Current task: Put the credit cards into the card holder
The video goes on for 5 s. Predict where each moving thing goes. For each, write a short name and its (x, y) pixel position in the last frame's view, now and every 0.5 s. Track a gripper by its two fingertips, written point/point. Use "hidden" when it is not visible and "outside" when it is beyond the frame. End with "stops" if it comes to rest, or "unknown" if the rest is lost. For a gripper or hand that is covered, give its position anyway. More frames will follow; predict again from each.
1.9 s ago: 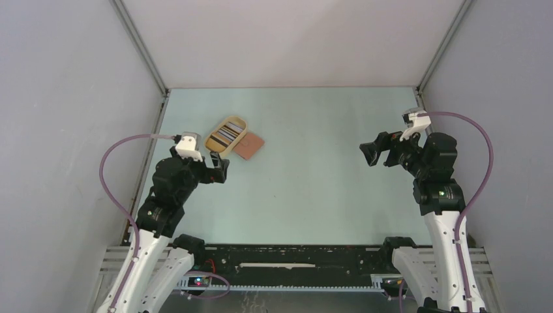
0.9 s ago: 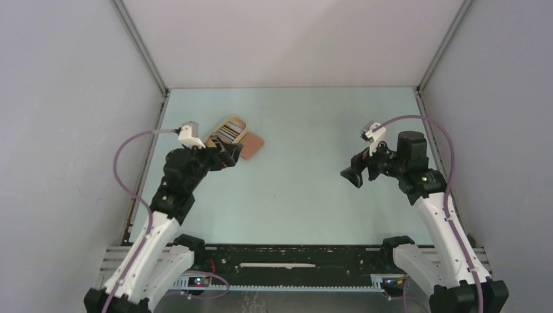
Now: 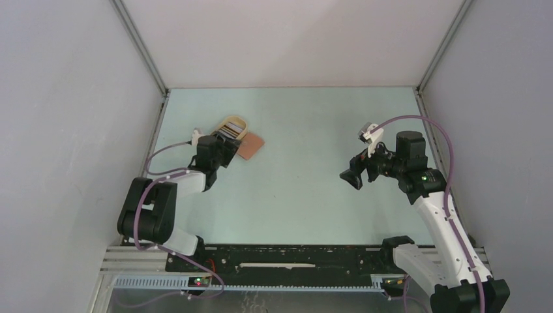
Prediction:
brown leather card holder: (248, 145) (248, 145) (248, 145) (249, 145) (252, 144) (258, 147) (285, 168) (311, 188) (324, 194) (328, 195) (330, 197)
robot's left gripper: (233, 153)/(240, 142) (235, 154)/(239, 145) (236, 154)/(240, 145) (238, 153)/(241, 145) (239, 151)/(240, 148) (245, 146)/(245, 146) (276, 159)/(276, 159) (302, 187)/(302, 187) (314, 190)/(314, 190) (317, 193)/(317, 193) (318, 196)/(318, 196)
robot's right gripper: (341, 175)/(355, 158) (341, 175)/(355, 158) (341, 174)/(356, 158) (341, 174)/(356, 158) (341, 174)/(356, 158) (342, 174)/(357, 157) (338, 181)/(350, 162) (330, 191)/(336, 174) (321, 194)/(329, 186) stops

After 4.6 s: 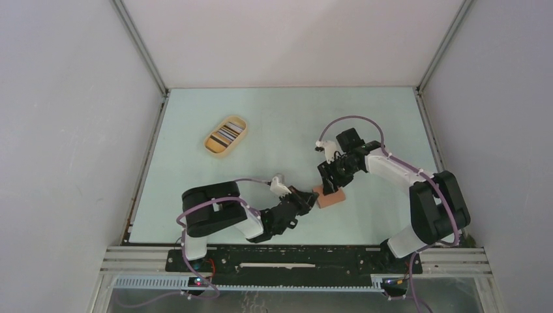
robot's left gripper: (317, 194)/(317, 194) (319, 197)/(319, 197) (318, 198)/(318, 198) (318, 199)/(318, 199) (317, 198)/(317, 198) (318, 197)/(318, 197) (315, 198)/(320, 198) (304, 196)/(316, 202) (303, 194)/(316, 204) (314, 196)/(324, 205) (321, 196)/(322, 197)

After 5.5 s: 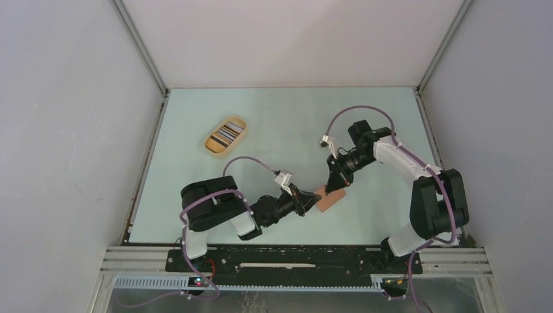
brown leather card holder: (328, 197) (331, 195) (330, 194) (325, 196) (323, 195) (325, 197) (326, 205) (325, 209) (325, 213) (326, 216) (327, 217)
robot's left gripper: (320, 195)/(320, 195) (321, 192)/(321, 192) (321, 192)/(321, 192) (317, 194)/(317, 194) (315, 195)/(315, 195) (317, 198)/(317, 198) (319, 207)/(319, 207) (320, 211)/(320, 211) (320, 211)/(321, 211) (312, 203)/(323, 224) (319, 211)/(329, 235)
robot's right gripper: (326, 192)/(326, 192) (326, 190)/(326, 190) (324, 187)/(324, 187) (322, 189)/(322, 188) (331, 190)/(332, 182) (334, 199)/(334, 180) (338, 210)/(335, 189) (336, 211)/(333, 199) (334, 207)/(334, 207) (335, 209)/(335, 209) (336, 211)/(336, 211)

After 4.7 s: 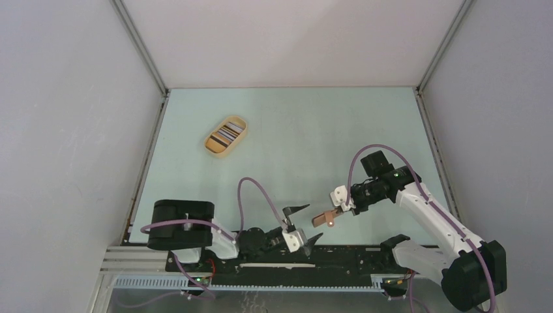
brown leather card holder: (327, 217) (327, 218) (329, 218) (330, 217) (331, 217) (324, 209) (322, 205) (312, 196) (307, 193) stops
robot's left gripper: (311, 206)/(323, 232) (323, 207)/(333, 228) (329, 209)/(335, 222) (330, 211)/(334, 218) (331, 211)/(331, 211) (325, 200)/(325, 200) (317, 190)/(317, 190) (300, 181)/(300, 181) (281, 181)/(281, 181) (280, 184)/(280, 184) (281, 186)/(281, 186)
robot's right gripper: (336, 210)/(336, 210) (335, 212)/(335, 212) (335, 212)/(335, 212) (335, 213)/(335, 213) (335, 213)/(335, 213) (333, 206)/(331, 201) (335, 208)/(331, 183) (333, 211)/(331, 186) (330, 211)/(330, 189) (322, 198)/(322, 197) (319, 203)/(319, 203)

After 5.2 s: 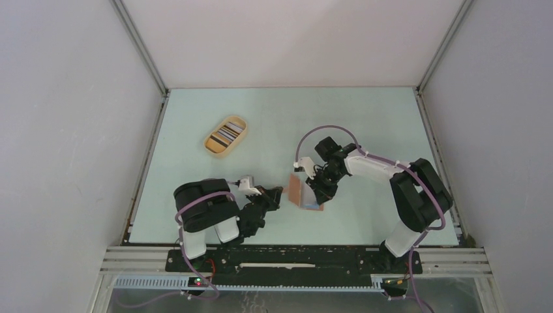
robot's left gripper: (281, 187)/(281, 187) (283, 188)/(283, 188) (288, 192)/(288, 192) (285, 193)/(289, 192) (287, 196)/(291, 197) (299, 198)/(303, 199) (301, 199)/(303, 199) (291, 199)/(291, 199) (290, 198)/(291, 198) (293, 197)/(294, 197) (295, 198)/(296, 198)
robot's right gripper: (318, 203)/(318, 203) (311, 199)/(311, 199) (302, 197)/(303, 196) (303, 201)/(305, 199) (304, 202)/(305, 199) (304, 202)/(304, 201) (304, 202)/(304, 202) (307, 199)/(307, 198) (311, 195)/(311, 195) stops

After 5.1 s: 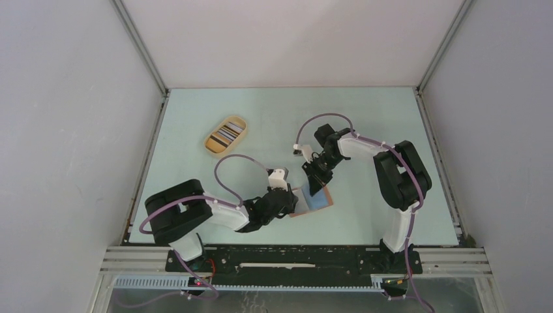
robot's left gripper: (295, 198)/(297, 198) (298, 199)/(301, 200) (301, 196)/(305, 197) (302, 194)/(306, 195) (302, 191)/(306, 192) (302, 187)/(306, 189) (270, 152)/(288, 159) (223, 110)/(241, 105) (216, 134)/(227, 125) (216, 139)/(229, 130) (216, 144)/(228, 135)
robot's right gripper: (312, 194)/(313, 193) (311, 189)/(312, 188) (312, 187)/(313, 186) (313, 187)/(313, 186) (313, 186)/(313, 186) (313, 186)/(313, 186) (317, 172)/(319, 169) (324, 163)/(333, 145) (323, 165)/(331, 150) stops

